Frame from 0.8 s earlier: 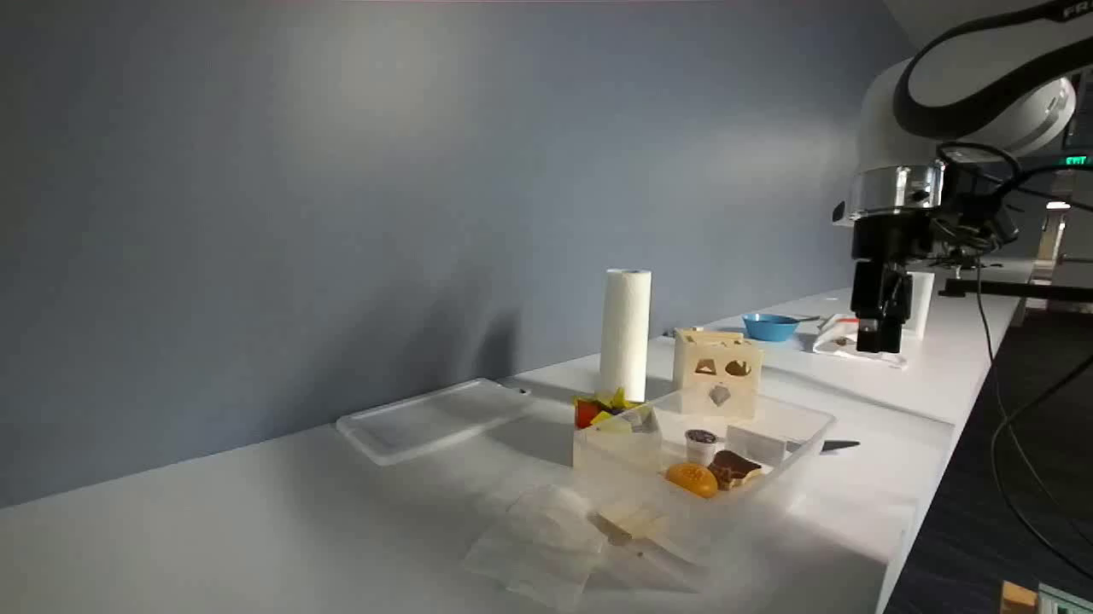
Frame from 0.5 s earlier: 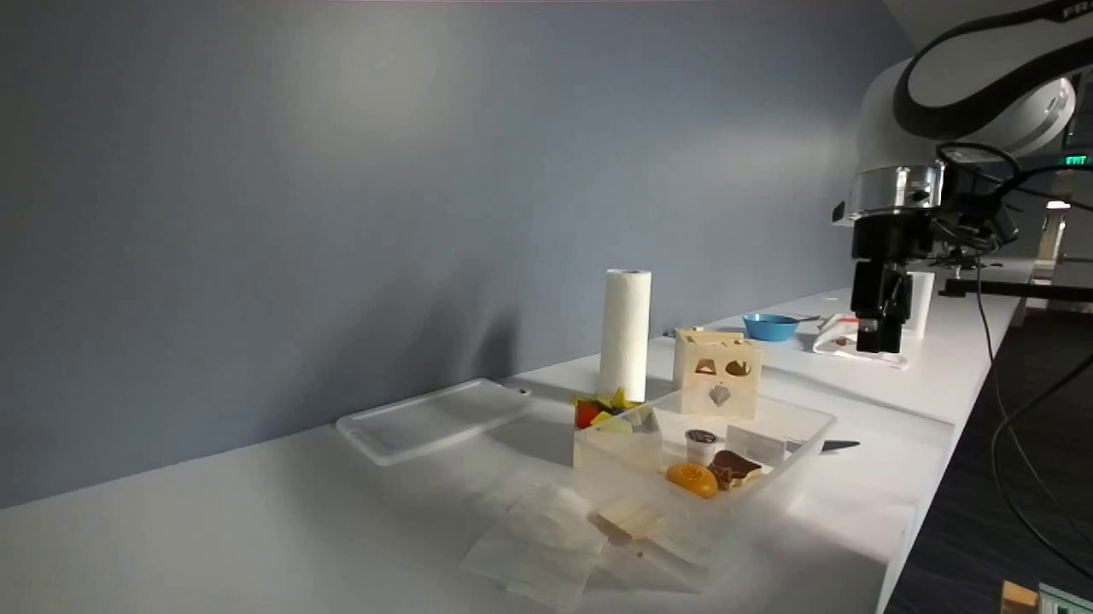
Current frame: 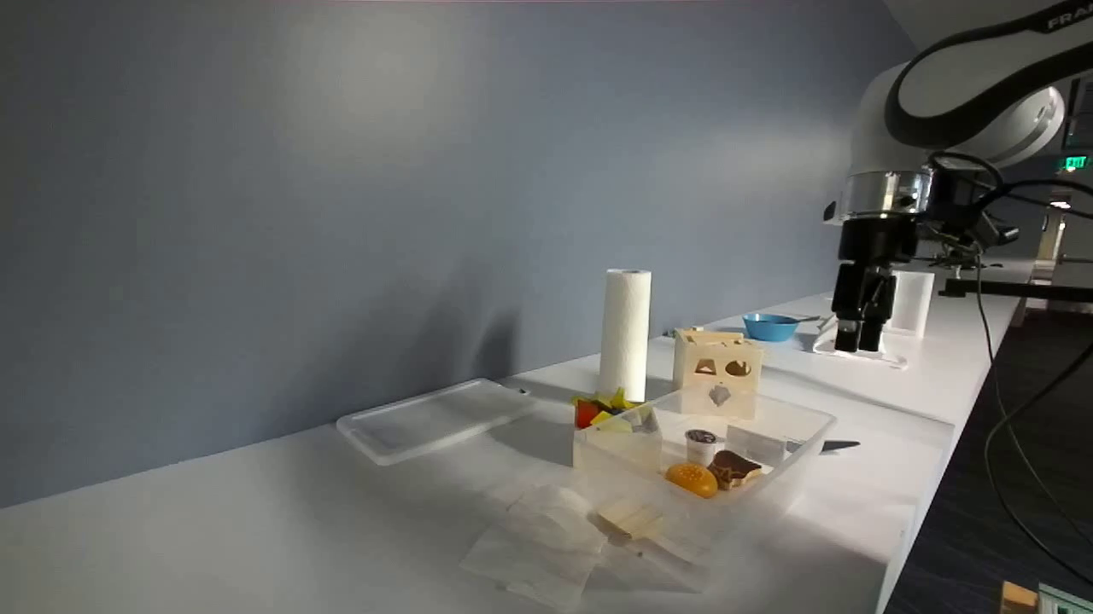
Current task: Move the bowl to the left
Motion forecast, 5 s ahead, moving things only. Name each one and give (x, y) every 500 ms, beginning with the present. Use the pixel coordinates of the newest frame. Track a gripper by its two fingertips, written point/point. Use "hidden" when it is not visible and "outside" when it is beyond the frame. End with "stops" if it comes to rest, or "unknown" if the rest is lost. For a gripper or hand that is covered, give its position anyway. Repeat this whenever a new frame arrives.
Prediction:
clear plastic bin: (702, 464) (702, 464) (702, 464) (702, 464) (698, 469) (682, 486) (664, 503) (650, 516) (632, 529) (623, 536) (622, 537)
orange toy burger bun: (692, 479) (692, 479) (692, 479) (692, 479) (687, 483) (671, 500) (652, 516) (639, 531) (622, 550) (613, 561) (611, 563)
brown toy toast: (734, 469) (734, 469) (734, 469) (734, 469) (729, 471) (711, 484) (693, 498) (680, 508) (662, 521) (652, 528) (651, 529)
white coffee pod: (700, 447) (700, 447) (700, 447) (700, 447) (695, 449) (677, 461) (657, 473) (644, 484) (624, 497) (612, 505) (610, 507)
gripper: (870, 350)/(849, 351) (815, 354)/(792, 359) (790, 364)/(776, 372) (785, 396)/(784, 397) (776, 418)/(776, 418) (751, 427)/(751, 427) (732, 437)/(732, 437) (720, 444)/(720, 444) (697, 449)/(696, 449) (661, 444)/(661, 444) (666, 427)/(666, 427)

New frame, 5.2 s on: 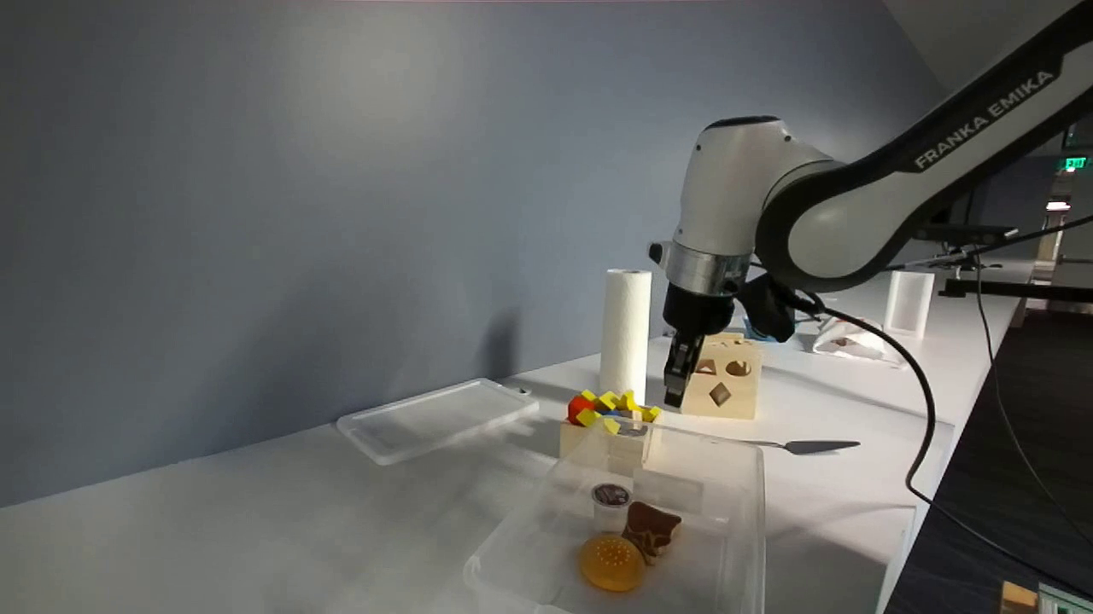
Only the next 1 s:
gripper: (672, 403)/(672, 404) (724, 369)/(724, 370) (802, 360)/(817, 373)

